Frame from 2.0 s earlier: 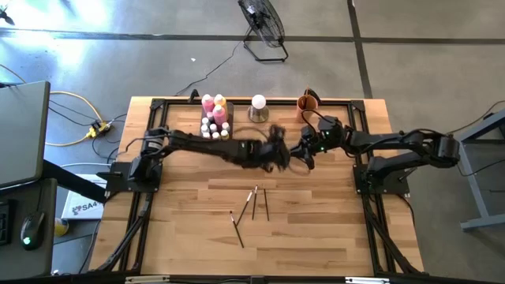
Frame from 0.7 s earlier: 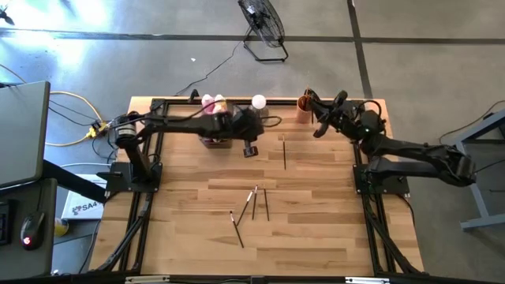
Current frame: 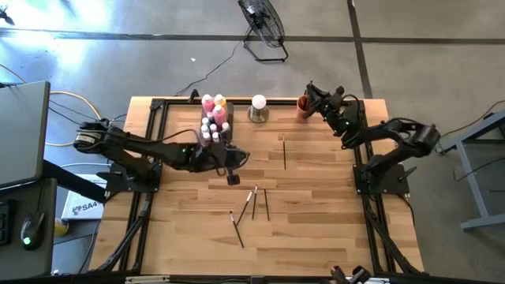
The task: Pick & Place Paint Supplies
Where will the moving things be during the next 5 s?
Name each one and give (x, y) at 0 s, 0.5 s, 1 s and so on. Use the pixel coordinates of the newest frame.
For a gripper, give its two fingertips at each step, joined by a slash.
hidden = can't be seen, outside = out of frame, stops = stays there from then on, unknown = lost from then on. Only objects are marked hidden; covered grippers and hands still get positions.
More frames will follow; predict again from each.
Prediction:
robot's left gripper: (250, 152)/(250, 152) (252, 163)/(252, 163) (252, 161)/(252, 161) (252, 161)/(252, 162) (252, 161)/(252, 161) (252, 164)/(252, 164) (251, 172)/(251, 172) (253, 173)/(253, 173) (254, 172)/(254, 172) (254, 168)/(254, 168) (258, 146)/(258, 147)
robot's right gripper: (307, 86)/(307, 86) (303, 80)/(303, 80) (302, 83)/(302, 82) (299, 85)/(304, 83) (306, 85)/(314, 81) (307, 123)/(312, 116) (307, 155)/(308, 148) (310, 168)/(309, 160) (311, 170)/(311, 168) (318, 156)/(318, 156) (323, 155)/(323, 155)

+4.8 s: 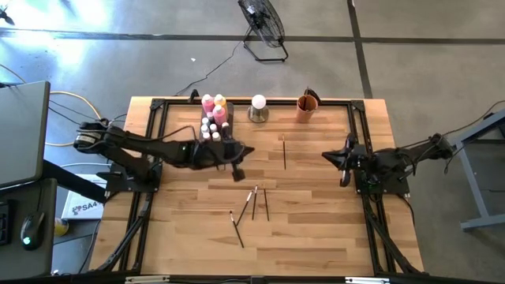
thin dark paintbrush: (284, 152) (284, 152) (284, 152) (284, 152) (284, 152) (279, 153) (266, 156) (254, 158) (243, 160) (238, 161) (238, 161)
robot's left gripper: (254, 149)/(254, 149) (269, 141)/(269, 141) (280, 135)/(280, 135) (284, 135)/(284, 135) (287, 137)/(287, 137) (287, 142)/(287, 142) (286, 147)/(286, 147) (287, 151)/(287, 151) (286, 158)/(286, 158) (253, 156)/(253, 156) (257, 160)/(257, 160)

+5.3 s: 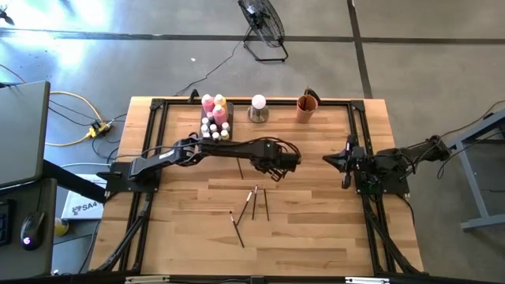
robot's left gripper: (260, 162)/(260, 162) (285, 166)/(285, 166) (294, 165)/(294, 165) (295, 168)/(295, 168) (284, 169)/(284, 169) (265, 159)/(265, 159) (250, 161)/(250, 161) (248, 172)/(248, 172) (242, 178)/(242, 178) (229, 180)/(229, 180) (233, 166)/(233, 166)

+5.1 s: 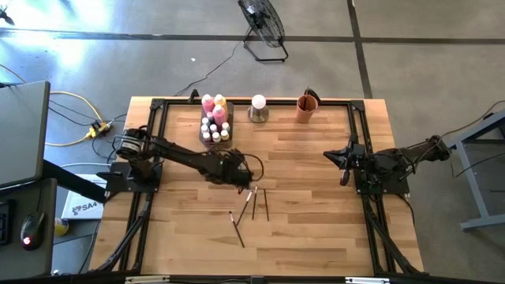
robot's left gripper: (231, 159)/(231, 159) (230, 149)/(230, 149) (238, 153)/(238, 153) (235, 155)/(235, 155) (241, 154)/(241, 154) (235, 154)/(235, 154) (223, 157)/(223, 157) (222, 160)/(222, 160) (223, 167)/(223, 167) (214, 166)/(214, 166) (213, 165)/(213, 165)

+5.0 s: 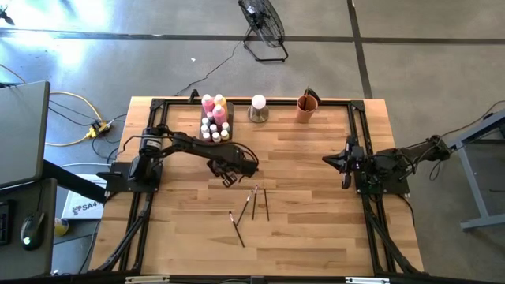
thin dark paintbrush: hidden hidden hidden (217, 162) (217, 162) (217, 162) (217, 162) (217, 162) (217, 162) (225, 165) (235, 168)
robot's left gripper: (213, 165)/(213, 165) (220, 167)/(220, 167) (230, 165)/(230, 165) (220, 164)/(220, 164) (223, 164)/(223, 164) (218, 161)/(222, 165) (217, 167)/(220, 171) (216, 168)/(219, 172) (217, 173)/(217, 173) (221, 174)/(221, 175) (230, 179)/(230, 179)

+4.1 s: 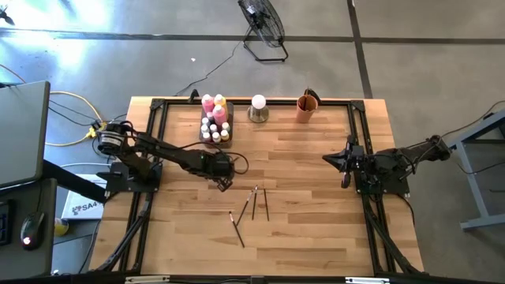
thin dark paintbrush: (217, 162) (227, 165) (237, 169) (245, 172) stops
robot's left gripper: (217, 173)/(217, 173) (223, 175)/(223, 175) (230, 179)/(230, 179) (230, 178)/(231, 179) (230, 179)/(231, 180) (230, 177)/(232, 182) (229, 175)/(232, 182) (249, 158)/(252, 165) (257, 160)/(259, 167) stops

